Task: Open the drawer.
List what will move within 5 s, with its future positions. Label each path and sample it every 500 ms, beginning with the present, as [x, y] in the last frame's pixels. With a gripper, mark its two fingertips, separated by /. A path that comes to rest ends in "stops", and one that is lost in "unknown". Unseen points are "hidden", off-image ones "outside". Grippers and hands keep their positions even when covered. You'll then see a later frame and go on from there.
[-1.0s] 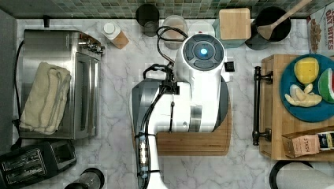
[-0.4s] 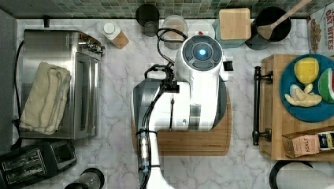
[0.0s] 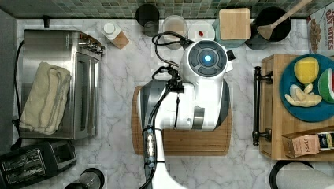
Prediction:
gripper: [202, 83]/[178, 73] [218, 88]/[194, 83] [245, 98]/[221, 92] [261, 97]/[237, 93] [268, 88]/[243, 86] [267, 92]/[242, 91] [271, 99]/[246, 97] [267, 102]/[244, 98] [268, 101]/[246, 97] [261, 102]/[239, 97] [260, 104]/[239, 99]

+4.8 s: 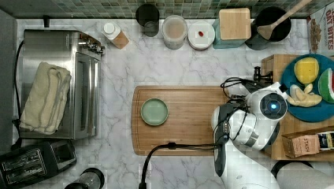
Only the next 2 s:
wooden drawer with black handle: [295, 107] [286, 107] [260, 106] [249, 106] [242, 105]
gripper: [260, 103]/[239, 98] [252, 103]/[232, 97] [223, 100]/[204, 91] [204, 99]/[184, 92] [204, 99]/[184, 92]

